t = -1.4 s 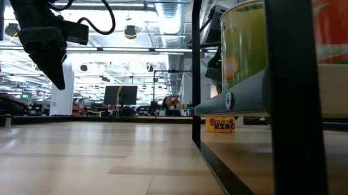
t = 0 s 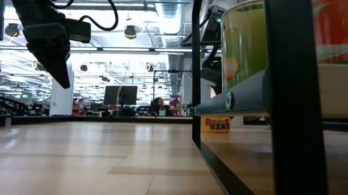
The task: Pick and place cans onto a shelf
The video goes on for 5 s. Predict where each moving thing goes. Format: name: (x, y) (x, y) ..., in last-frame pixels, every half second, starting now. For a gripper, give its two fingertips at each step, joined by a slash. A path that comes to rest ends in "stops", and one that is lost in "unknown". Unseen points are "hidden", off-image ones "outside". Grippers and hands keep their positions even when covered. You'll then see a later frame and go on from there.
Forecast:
robot's left gripper: (67, 88)/(67, 87) (68, 87)/(68, 87) (71, 86)/(71, 86) (74, 86)/(74, 85) (77, 84)/(77, 84) (79, 83)/(79, 83) (83, 81)/(84, 80) stops
robot's right gripper: (217, 127)/(225, 128) (213, 128)/(217, 129) (210, 86)/(210, 86) (281, 5)/(281, 6) outside outside outside outside outside outside outside

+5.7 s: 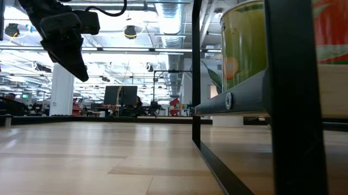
robot's left gripper: (86, 81)/(86, 80) (88, 80)/(88, 79) (89, 79)/(89, 79) (90, 79)/(91, 78) (92, 77)/(93, 76) stops

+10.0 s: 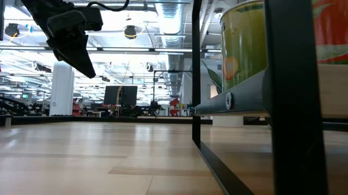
robot's left gripper: (93, 77)/(93, 76) (93, 77)/(94, 76) (94, 76)/(95, 76) (113, 68)/(114, 66) (129, 61)/(130, 58) (124, 62)/(125, 60) (124, 62)/(125, 60) (125, 62)/(125, 60) (124, 62)/(125, 60) (121, 66)/(122, 64) (121, 66)/(122, 64)
robot's right gripper: outside outside/(313, 0) (324, 25)/(319, 28) (300, 28)/(297, 31) (284, 35)/(283, 37) (301, 56)/(298, 56) (300, 53)/(297, 54) (309, 50)/(304, 52) (293, 56)/(291, 57) (259, 1)/(261, 4) (254, 5)/(258, 8)

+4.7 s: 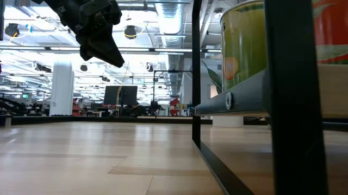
robot's right gripper: outside/(260, 1) (253, 8)/(257, 10) outside/(264, 2) (260, 1)/(263, 4) (315, 4)/(311, 8) outside outside outside outside outside outside

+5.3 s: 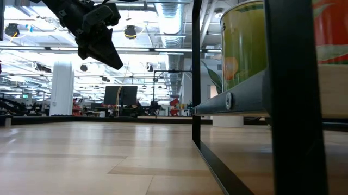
robot's left gripper: (120, 68)/(121, 67) (120, 68)/(121, 67) (120, 68)/(121, 67) (120, 68)/(121, 67) (119, 68)/(121, 67) (120, 68)/(121, 67) (120, 68)/(121, 67) (120, 68)/(121, 67) (126, 55)/(127, 53) (120, 36)/(120, 31) (114, 5)/outside

